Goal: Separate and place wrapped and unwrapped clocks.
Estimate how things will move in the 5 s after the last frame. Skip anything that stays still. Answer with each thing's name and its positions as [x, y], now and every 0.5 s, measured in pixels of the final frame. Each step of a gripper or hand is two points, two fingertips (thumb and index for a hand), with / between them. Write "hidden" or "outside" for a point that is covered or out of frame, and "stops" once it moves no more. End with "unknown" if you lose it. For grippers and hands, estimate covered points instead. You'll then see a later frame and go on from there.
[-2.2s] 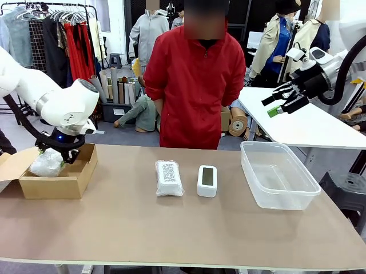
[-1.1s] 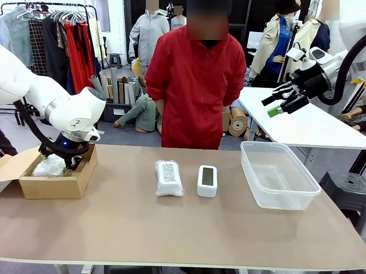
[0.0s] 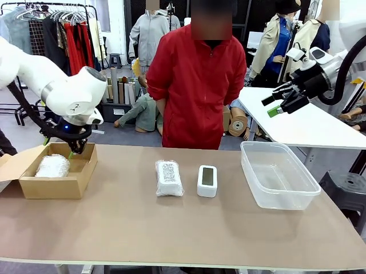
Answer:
robot's left gripper: [68, 158]/[46, 145] [70, 154]/[48, 142] [70, 155]/[48, 143] [73, 156]/[51, 145] [85, 149]/[66, 138] [88, 146]/[74, 136] [92, 140]/[81, 131] [101, 125]/[102, 118] [98, 112]/[107, 102] [99, 114]/[108, 104] [101, 115]/[110, 105]

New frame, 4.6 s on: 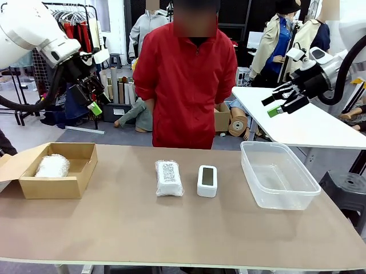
human hand: outside outside outside outside [242, 138]/[245, 139] [231, 125]/[235, 129] [213, 129]/[217, 139] [206, 144]/[210, 157] [205, 145]/[210, 157] [203, 144]/[207, 156] [203, 141]/[207, 153]
robot's right gripper: [263, 104]/[270, 113] [263, 104]/[270, 113] [263, 104]/[270, 113] [263, 104]/[270, 113] [263, 104]/[270, 113] [263, 104]/[270, 113] [263, 104]/[270, 113] [263, 104]/[270, 113] [263, 104]/[270, 113] [252, 99]/[251, 106] [239, 108]/[229, 115]

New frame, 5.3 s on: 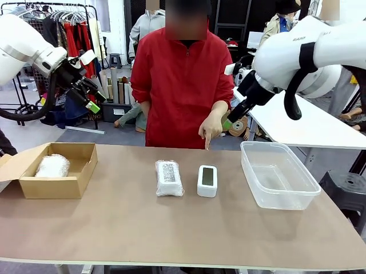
robot's right gripper: [239, 116]/[226, 124] [237, 118]/[226, 126] [238, 118]/[226, 126] [237, 117]/[220, 125] [238, 127]/[213, 133] [229, 141]/[203, 139] [227, 157]/[202, 153] [227, 159]/[202, 155] [226, 160]/[202, 156] [221, 166]/[198, 160] [221, 175]/[198, 170]

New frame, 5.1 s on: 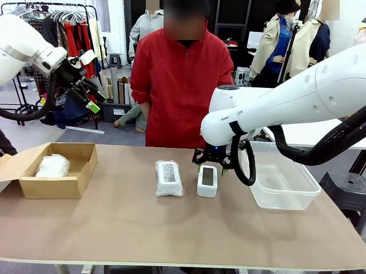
unwrapped white digital clock: [207, 181] [207, 181] [208, 181] [209, 180] [216, 169] [222, 154] [222, 153] [220, 151] [214, 114] [214, 92] [214, 93]
robot's right gripper: [221, 176]/[198, 171] [220, 180]/[198, 176] [218, 183]/[197, 179] [217, 183]/[199, 179] [225, 171]/[205, 169] [231, 152]/[211, 152] [231, 151]/[210, 152] [230, 150]/[209, 150] [225, 114]/[204, 113] [225, 90]/[204, 88] [225, 90]/[203, 88]

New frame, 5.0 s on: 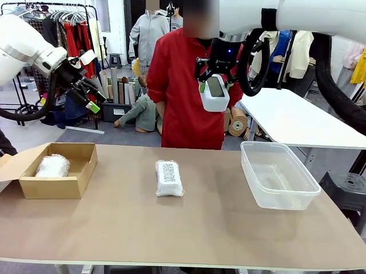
unwrapped white digital clock: [214, 93] [214, 93] [214, 93] [223, 90] [256, 83] [280, 91] [288, 96] [289, 104] [295, 123] [300, 141] [300, 149]
robot's right gripper: [225, 90]/[203, 88] [225, 90]/[203, 89] [225, 90]/[203, 89] [234, 88]/[213, 86] [267, 81]/[245, 80] [292, 90]/[269, 89] [298, 95]/[276, 93] [297, 96]/[275, 94] [304, 120]/[283, 118] [308, 140]/[288, 139] [308, 148]/[288, 146]

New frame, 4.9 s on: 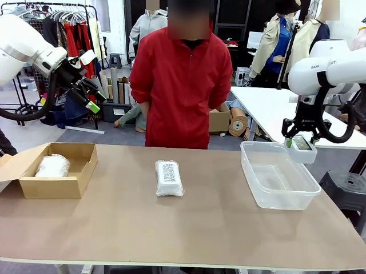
unwrapped white digital clock: [300, 149] [300, 149] [293, 154] [283, 161] [276, 171] [275, 178] stops
robot's right gripper: [308, 147]/[288, 146] [308, 148]/[288, 146] [301, 155]/[283, 155] [289, 159]/[271, 157] [281, 172]/[264, 169] [281, 179]/[264, 177] [282, 180]/[264, 178] [283, 181]/[265, 178] [285, 179]/[263, 176] [291, 165]/[268, 164] [293, 159]/[270, 159]

